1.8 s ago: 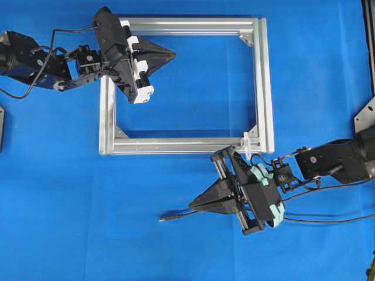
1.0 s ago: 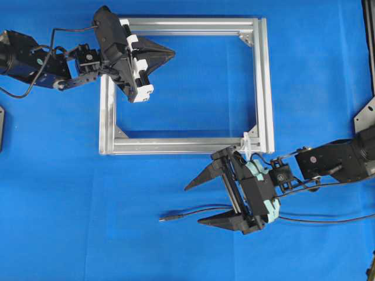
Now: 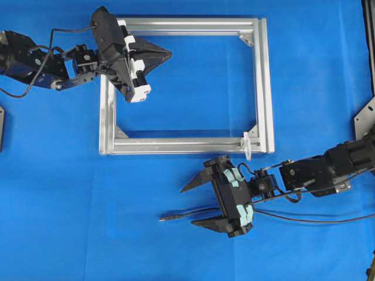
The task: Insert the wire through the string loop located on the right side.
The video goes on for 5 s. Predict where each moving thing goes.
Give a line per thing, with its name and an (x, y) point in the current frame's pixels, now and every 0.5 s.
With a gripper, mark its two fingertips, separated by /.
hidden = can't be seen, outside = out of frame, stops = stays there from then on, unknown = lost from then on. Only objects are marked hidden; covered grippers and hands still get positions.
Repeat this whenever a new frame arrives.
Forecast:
black wire with plug: (267, 215) (266, 210) (266, 206) (266, 205) (266, 204) (266, 204) (266, 204) (273, 200) (299, 183) (320, 168) (319, 153)
robot's right gripper: (192, 227)/(182, 192) (187, 210)/(187, 209) (188, 210)/(188, 209) (192, 209)/(191, 208) (192, 209)/(191, 208) (191, 209)/(191, 208) (192, 209)/(191, 208) (200, 205)/(199, 204) (258, 187)/(257, 186) (301, 174)/(301, 173) (294, 152)/(294, 151)

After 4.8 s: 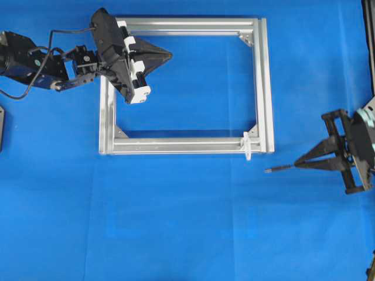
black wire with plug: (320, 161) (318, 142) (317, 141) (317, 141) (317, 141) (317, 141) (316, 142) (307, 145) (300, 148) stops
robot's left gripper: (170, 55)/(171, 57) (170, 56)/(171, 59) (170, 56)/(171, 59) (170, 56)/(171, 59) (170, 56)/(171, 59) (170, 56)/(171, 59) (170, 56)/(171, 59) (170, 57)/(171, 59) (170, 57)/(171, 59) (172, 70)/(173, 72) (176, 142)/(176, 145)
robot's right gripper: (299, 166)/(299, 165) (293, 147)/(293, 146) (293, 145)/(293, 144) (293, 145)/(293, 144) (293, 144)/(293, 144) (293, 144)/(293, 143) (293, 144)/(293, 144) (275, 144)/(275, 143) (253, 146)/(253, 145) stops

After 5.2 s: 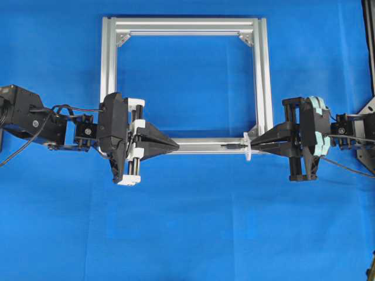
robot's left gripper: (176, 147)/(176, 149) (192, 149)/(192, 151) (238, 144)/(238, 146) (241, 144)/(241, 147) (240, 125)/(241, 163) (235, 130)/(236, 165) (235, 130)/(237, 165) (235, 130)/(237, 165) (235, 134)/(236, 161) (236, 145)/(236, 150) (236, 144)/(236, 150)
robot's right gripper: (253, 146)/(252, 145) (253, 146)/(253, 145) (253, 146)/(252, 145) (253, 146)/(253, 145) (253, 146)/(252, 145) (253, 146)/(252, 145) (253, 146)/(253, 145) (253, 146)/(252, 145) (253, 146)/(253, 145) (253, 146)/(253, 145) (254, 163)/(254, 129)

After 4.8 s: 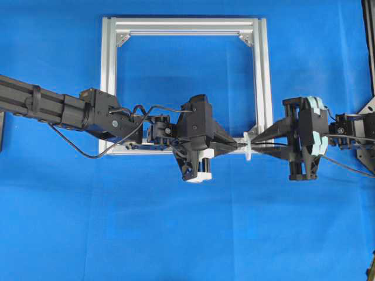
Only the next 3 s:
black wire with plug: (298, 148) (297, 148) (275, 149) (252, 150) (234, 151) (236, 150) (239, 148)
robot's left gripper: (236, 145)/(236, 150) (234, 145)/(234, 150) (192, 140)/(192, 146) (128, 135)/(128, 141) (100, 138)/(100, 144) (96, 139)/(96, 145) (93, 125)/(91, 160)
robot's right gripper: (254, 151)/(253, 140) (255, 166)/(254, 126) stops

